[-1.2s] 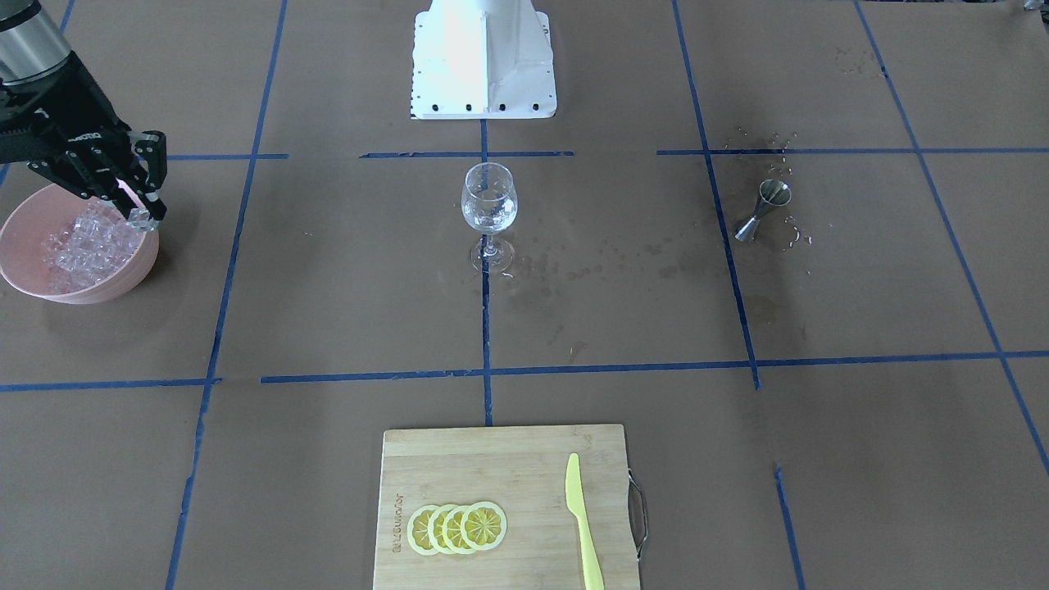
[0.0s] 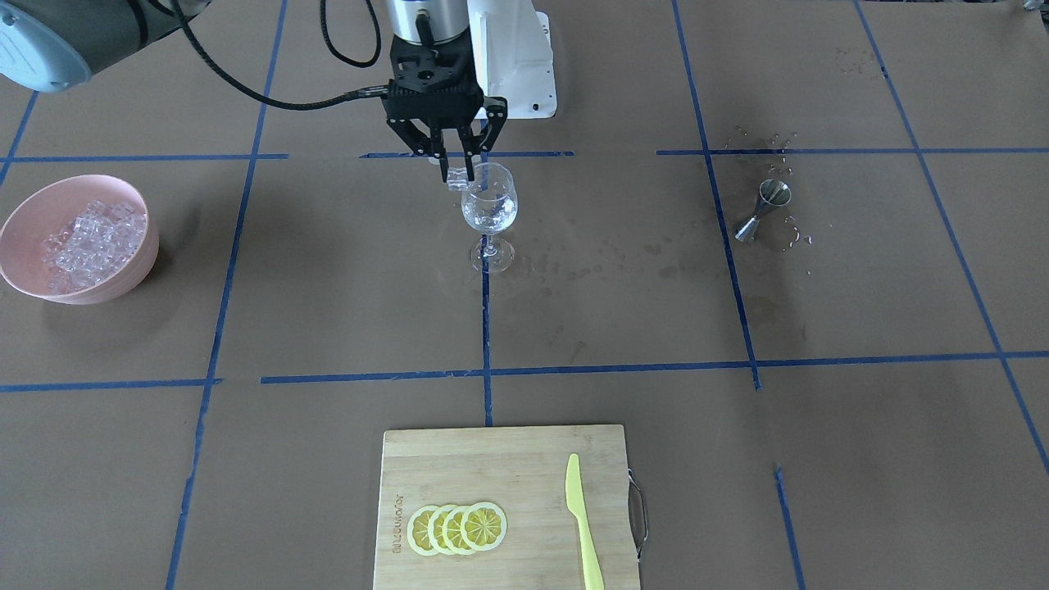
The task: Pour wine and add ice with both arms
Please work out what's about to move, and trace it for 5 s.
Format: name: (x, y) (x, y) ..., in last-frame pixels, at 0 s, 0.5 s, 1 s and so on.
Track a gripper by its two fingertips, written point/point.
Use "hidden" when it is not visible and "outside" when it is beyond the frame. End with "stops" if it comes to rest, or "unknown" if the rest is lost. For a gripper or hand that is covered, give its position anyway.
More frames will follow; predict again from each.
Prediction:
clear ice cube: (457, 177) (476, 174) (488, 178) (488, 196) (488, 210) stops
robot's right gripper: (473, 180)/(453, 182) (510, 184)/(491, 183) (500, 171)/(482, 169) (501, 166)/(477, 165) (519, 154)/(453, 150) (424, 175)/(351, 176) (272, 222)/(192, 232) (69, 236)/outside outside outside outside

